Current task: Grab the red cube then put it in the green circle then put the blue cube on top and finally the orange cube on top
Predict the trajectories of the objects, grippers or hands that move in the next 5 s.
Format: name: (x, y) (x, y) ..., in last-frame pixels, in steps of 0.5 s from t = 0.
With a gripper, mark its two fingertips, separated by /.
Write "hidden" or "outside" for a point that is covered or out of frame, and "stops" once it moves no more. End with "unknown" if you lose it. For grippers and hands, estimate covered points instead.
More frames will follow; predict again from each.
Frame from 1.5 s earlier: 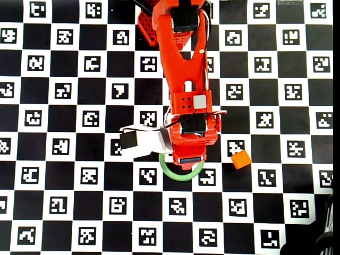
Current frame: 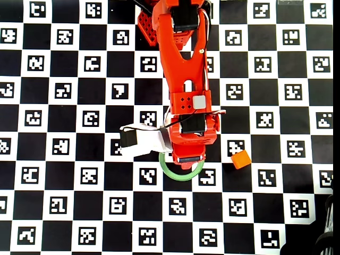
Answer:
red robot gripper: (184, 160)/(183, 145) (185, 166)/(183, 144) (185, 172)/(183, 144) (189, 173)/(186, 142) (192, 174)/(190, 141) (226, 169)/(221, 138) (260, 165)/(253, 134) (260, 169)/(254, 140) (255, 174)/(251, 146) (250, 178)/(246, 151) (246, 180)/(243, 153)

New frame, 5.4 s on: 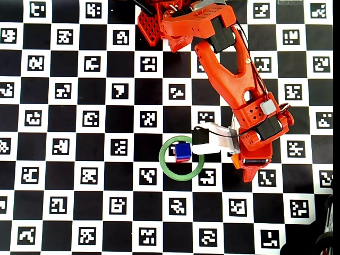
orange cube: (241, 159) (241, 159) (241, 159) (241, 159) (241, 159) (241, 159) (240, 158) (237, 153) (224, 147) (204, 143) hidden
red robot gripper: (246, 181)/(243, 154) (247, 182)/(241, 154) (248, 183)/(239, 154) (252, 181)/(238, 153) (253, 179)/(238, 152) (250, 174)/(237, 152) (244, 168)/(237, 152) (240, 161)/(234, 146) (227, 155)/(221, 140) (206, 152)/(203, 136) (194, 153)/(192, 137)

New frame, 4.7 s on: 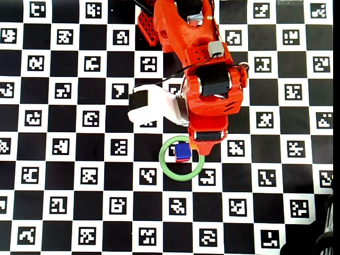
orange cube: (198, 141) hidden hidden hidden (186, 151) (186, 149) (186, 148) (185, 148) (185, 148) hidden (185, 148)
red robot gripper: (200, 150)/(197, 134) (190, 155)/(188, 139) (185, 160)/(183, 144) (186, 162)/(184, 146) (187, 160)/(186, 144) (188, 157)/(186, 141) (188, 156)/(185, 141) (188, 156)/(185, 141) (189, 164)/(185, 141) (190, 175)/(185, 140) (192, 172)/(188, 136)

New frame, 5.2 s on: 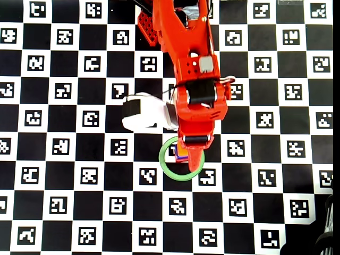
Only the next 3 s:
red robot gripper: (193, 171)/(189, 135) (194, 147)/(188, 113) (168, 114)/(164, 106) (166, 111)/(162, 108) (166, 110)/(161, 109) (167, 97)/(161, 97) (165, 91)/(159, 92)

